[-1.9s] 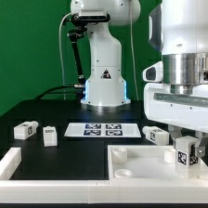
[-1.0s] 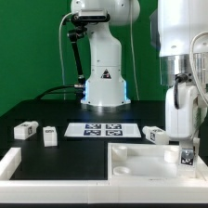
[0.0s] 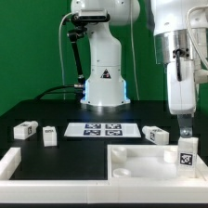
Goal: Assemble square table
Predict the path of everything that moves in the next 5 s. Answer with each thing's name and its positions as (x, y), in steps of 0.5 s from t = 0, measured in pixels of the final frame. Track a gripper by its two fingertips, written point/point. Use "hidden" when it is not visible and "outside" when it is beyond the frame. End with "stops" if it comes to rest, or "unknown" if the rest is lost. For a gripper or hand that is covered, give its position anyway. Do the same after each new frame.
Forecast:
gripper: (189, 127)/(188, 135) (189, 128)/(188, 135) (199, 116)/(206, 122) (191, 117)/outside (182, 116)/outside (177, 119)/outside (170, 121)/(200, 119) (169, 125)/(194, 122) (164, 125)/(188, 122) (152, 127)/(175, 125) (150, 129)/(174, 128)

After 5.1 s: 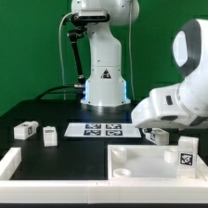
white table leg: (156, 135) (156, 135) (154, 134) (151, 132) (143, 119) (140, 112) (119, 95) (107, 98) (109, 99) (111, 101) (110, 102)
gripper: (150, 131)/(173, 130) (145, 134)/(168, 134) (150, 134)/(161, 134) (149, 134)/(160, 134) (130, 102)/(143, 102) (134, 107)/(147, 107) (109, 86)/(126, 85) (99, 87)/(115, 88) (99, 87)/(115, 88) (99, 87)/(115, 88) (105, 94)/(122, 95)

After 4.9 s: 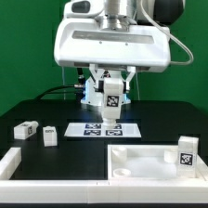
white table leg: (112, 102) (103, 105) (98, 110) (109, 118) (118, 128) (124, 138) (123, 147) (122, 155) stops
gripper: (101, 90)/(118, 91) (108, 97)/(125, 98) (87, 102)/(103, 103) (107, 111)/(124, 111) (106, 113)/(123, 113) (115, 127)/(131, 127) (116, 135)/(132, 135) (112, 145)/(129, 145) (113, 146)/(129, 146) (103, 147)/(139, 147) (103, 146)/(140, 145)

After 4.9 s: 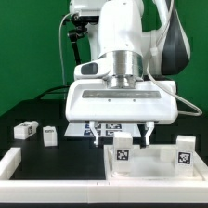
gripper: (103, 147)/(139, 148) (100, 145)/(138, 144) (111, 149)/(148, 143) (112, 149)/(142, 145) (115, 148)/(132, 147) (124, 149)/(132, 153) (126, 148)/(134, 155) (115, 149)/(144, 152) (102, 152)/(137, 150) (111, 151)/(126, 152) (114, 150)/(119, 154)

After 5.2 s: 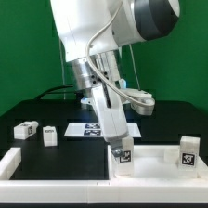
gripper: (115, 150)/(118, 154) (114, 148)/(133, 154) (114, 148)/(150, 150) (115, 151)/(146, 151) (116, 151)/(131, 153) (122, 150)/(127, 155) (117, 151)/(147, 155) (101, 151)/(140, 148) (110, 150)/(128, 150) (108, 150)/(123, 151) (109, 147)/(114, 152)

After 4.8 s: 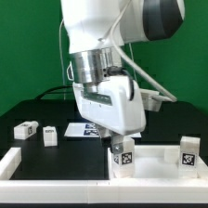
white table leg: (124, 157) (124, 157) (124, 157) (124, 157) (119, 157) (121, 157) (123, 157) stops
gripper: (109, 148)/(118, 151) (109, 147)/(116, 152) (105, 147)/(136, 152) (98, 150)/(136, 148) (109, 150)/(127, 150) (112, 149)/(125, 152) (119, 147)/(120, 153) (121, 146)/(117, 152) (123, 145)/(116, 154) (141, 115)/(136, 126) (145, 115)/(141, 126)

